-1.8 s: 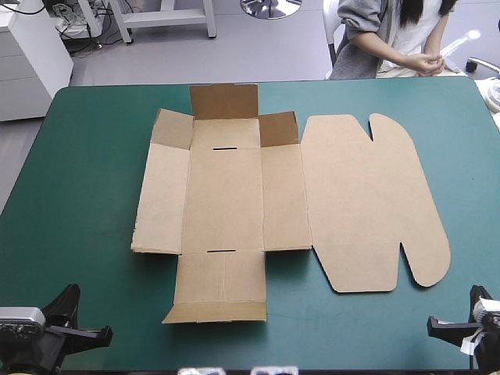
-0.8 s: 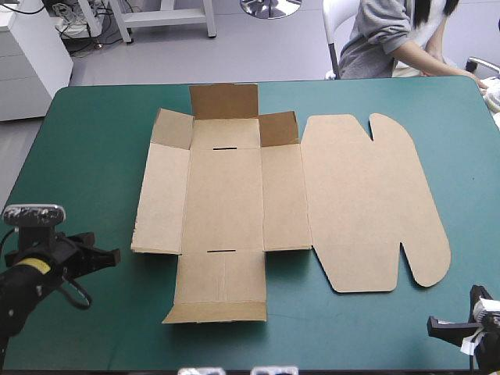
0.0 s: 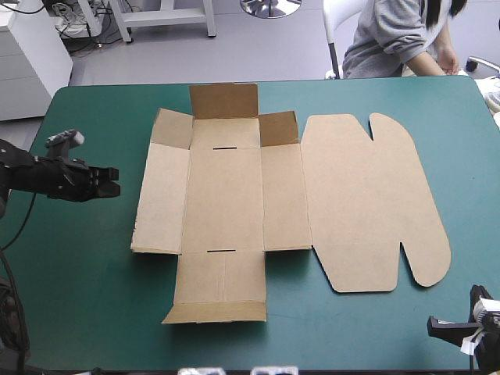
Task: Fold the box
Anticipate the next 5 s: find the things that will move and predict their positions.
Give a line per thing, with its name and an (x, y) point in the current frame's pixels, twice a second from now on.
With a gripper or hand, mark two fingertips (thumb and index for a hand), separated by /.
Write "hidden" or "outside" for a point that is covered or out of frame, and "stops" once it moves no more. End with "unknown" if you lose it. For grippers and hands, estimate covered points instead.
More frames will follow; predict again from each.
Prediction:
brown cardboard box: (284, 202) (284, 202) (284, 202) (284, 202) (284, 202) (285, 202) (286, 202) (276, 211) (264, 221) (255, 232) (256, 241)
left gripper: (119, 187)/(119, 191) (114, 196)/(113, 200) (125, 200)/(118, 207) (133, 192)/(116, 205) (152, 204)/(137, 215) (162, 205)/(148, 216) (173, 207)/(159, 216) (175, 195)/(165, 201) (176, 178)/(169, 181) (185, 158)/(182, 157) (208, 136)/(208, 131)
right gripper: (474, 287)/(480, 287) (474, 287)/(480, 287) (474, 287)/(480, 287) (474, 287)/(480, 287) (474, 287)/(480, 287) (474, 287)/(480, 287) (474, 287)/(480, 287) (467, 285)/(473, 285) (458, 284)/(464, 284) (449, 282)/(456, 282) (442, 279)/(449, 279)
hand on the left: outside outside outside (498, 87)/(498, 109) (493, 90)/(498, 103) outside outside outside outside (324, 79)/(320, 85) outside
hand on the right: (457, 66)/(452, 75) (480, 71)/(474, 79) (483, 75)/(479, 82) (498, 60)/(498, 67) (494, 75)/(498, 80) (488, 79)/(498, 83) (482, 84)/(496, 86) outside outside outside outside

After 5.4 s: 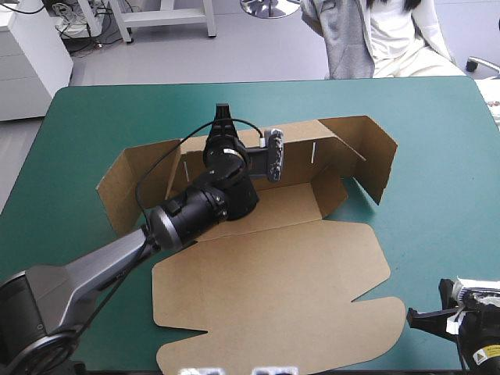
brown cardboard box: (263, 241) (268, 244) (272, 246) (274, 248) (275, 248) (273, 251) stops
left gripper: (223, 140)/(223, 135) (224, 152)/(224, 146) (229, 158)/(230, 153) (233, 161)/(235, 155) (234, 161)/(236, 155) (234, 161)/(236, 155) (235, 161)/(236, 155) stops
right gripper: (441, 280)/(448, 280) (438, 280)/(445, 280) (433, 259)/(439, 258) (418, 174)/(423, 172) (391, 133)/(395, 131) (371, 137)/(375, 135) (367, 178)/(370, 175) (359, 205)/(362, 202) (352, 208)/(355, 204) (344, 209)/(347, 205) (329, 205)/(333, 202)

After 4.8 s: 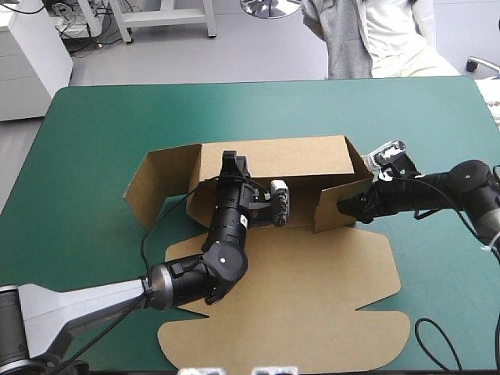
brown cardboard box: (272, 253) (271, 253) (273, 256) (268, 253) (273, 253) (283, 238) (275, 224) (272, 232) (273, 231) (273, 236) (291, 246)
left gripper: (238, 162)/(240, 157) (238, 162)/(240, 157) (237, 162)/(238, 157) (236, 160)/(238, 154) (246, 171)/(250, 151) (254, 180)/(257, 157) (252, 187)/(255, 165) (215, 182)/(205, 157) (72, 168)/(73, 152) (76, 172)/(69, 155) (82, 172)/(75, 158)
right gripper: (337, 207)/(341, 203) (318, 202)/(323, 199) (324, 187)/(344, 182) (329, 180)/(339, 177) (328, 179)/(338, 175) (332, 160)/(340, 156) (329, 149)/(338, 145) (326, 151)/(334, 148) (330, 150)/(338, 147) (328, 152)/(337, 149) (344, 157)/(353, 154)
hand on the right: outside outside outside outside outside (494, 67)/(498, 72) (496, 84)/(498, 91) outside outside outside (495, 80)/(498, 86)

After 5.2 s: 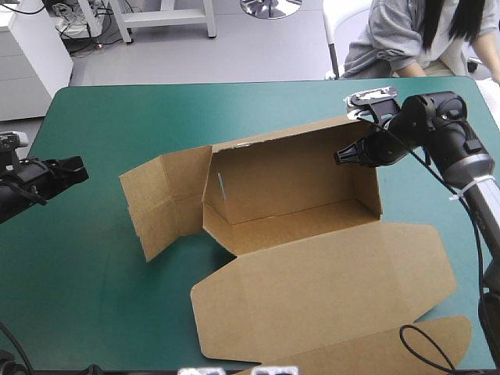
brown cardboard box: (301, 250) (302, 250) (298, 249) (297, 247) (295, 245) (295, 245) (295, 245) (299, 247) (311, 233) (311, 192) (283, 184)
left gripper: (85, 172)/(79, 159) (90, 172)/(84, 158) (90, 172)/(84, 158) (91, 173)/(87, 159) (93, 174)/(90, 160) (95, 174)/(93, 161) (95, 172)/(94, 159) (95, 171)/(94, 158) (97, 172)/(97, 161) (111, 173)/(112, 166) (140, 164)/(140, 158)
right gripper: (353, 159)/(362, 156) (351, 161)/(359, 159) (341, 162)/(350, 161) (340, 162)/(349, 160) (331, 155)/(360, 150) (332, 152)/(368, 147) (338, 177)/(371, 171) (343, 183)/(364, 178) (366, 165)/(374, 162) (387, 135)/(395, 132) (367, 125)/(375, 123)
hand on the left: outside outside (408, 72)/(413, 77) (409, 73)/(413, 78) (407, 73)/(412, 78) (407, 73)/(412, 78) (407, 73)/(412, 78) (407, 73)/(412, 78) (396, 65)/(399, 71) (370, 46)/(365, 55) (364, 44)/(359, 53)
hand on the right: (495, 80)/(498, 86) (466, 53)/(474, 52) (408, 66)/(413, 75) (409, 68)/(415, 77) (408, 68)/(414, 77) (408, 68)/(414, 77) (408, 68)/(414, 77) (408, 68)/(414, 77) (409, 66)/(414, 75) stops

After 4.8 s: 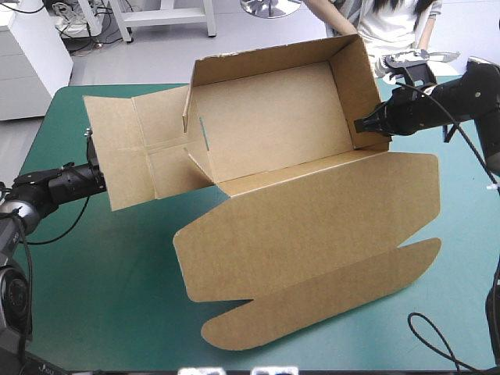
brown cardboard box: (280, 184) (289, 185) (294, 205) (293, 206) (293, 210) (293, 212) (292, 211) (291, 210) (290, 211) (288, 207) (281, 194)
left gripper: (129, 174)/(129, 168) (161, 144)/(161, 138) (181, 143)/(181, 138) (184, 148)/(184, 142) (189, 150)/(189, 144) (192, 151)/(192, 145) (191, 151)/(191, 145) (191, 150)/(191, 143) (196, 145)/(195, 137) (183, 139)/(182, 132) (136, 136)/(135, 128)
right gripper: (370, 126)/(378, 123) (359, 125)/(367, 122) (332, 136)/(340, 134) (329, 139)/(336, 136) (327, 142)/(335, 140) (328, 143)/(336, 141) (328, 142)/(336, 140) (329, 142)/(337, 139) (331, 143)/(339, 141) (334, 140)/(342, 138) (340, 131)/(348, 128)
hand on the left: (362, 42)/(359, 52) (366, 46)/(361, 55) (364, 45)/(353, 56) (378, 15)/(369, 24) (411, 5)/(407, 13) (412, 4)/(410, 11) (386, 2)/(383, 5) (365, 1)/(360, 0) stops
hand on the right: (411, 63)/(416, 72) (411, 66)/(416, 74) (406, 68)/(410, 77) (411, 65)/(414, 74) (427, 30)/(423, 40) (435, 8)/(431, 17) (433, 7)/(437, 14) (430, 5)/(442, 12) stops

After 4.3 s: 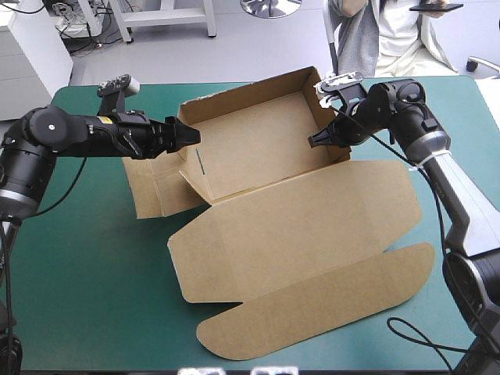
brown cardboard box: (290, 212) (283, 199) (277, 186) (262, 173) (252, 169) (269, 178) (272, 183) (276, 188) (276, 193) (279, 195) (276, 202)
left gripper: (199, 141)/(198, 133) (153, 137)/(152, 129) (106, 134)/(105, 126) (88, 138)/(87, 130) (125, 140)/(124, 133) (154, 128)/(153, 120) (161, 133)/(160, 125) (173, 134)/(172, 127) (179, 129)/(178, 121) (177, 136)/(175, 127) (139, 118)/(135, 109)
right gripper: (332, 144)/(340, 141) (338, 134)/(346, 132) (344, 124)/(352, 122) (341, 113)/(349, 111) (326, 109)/(334, 106) (320, 118)/(328, 116) (319, 121)/(327, 119) (321, 124)/(329, 122) (324, 129)/(332, 127) (326, 131)/(334, 129) (327, 133)/(335, 130)
hand on the left: (366, 1)/(361, 0) (366, 1)/(361, 0) (366, 1)/(361, 0) (366, 1)/(361, 0) (367, 2)/(362, 0) (367, 2)/(362, 0) outside outside outside (413, 2)/(416, 8) (422, 2)/(419, 10)

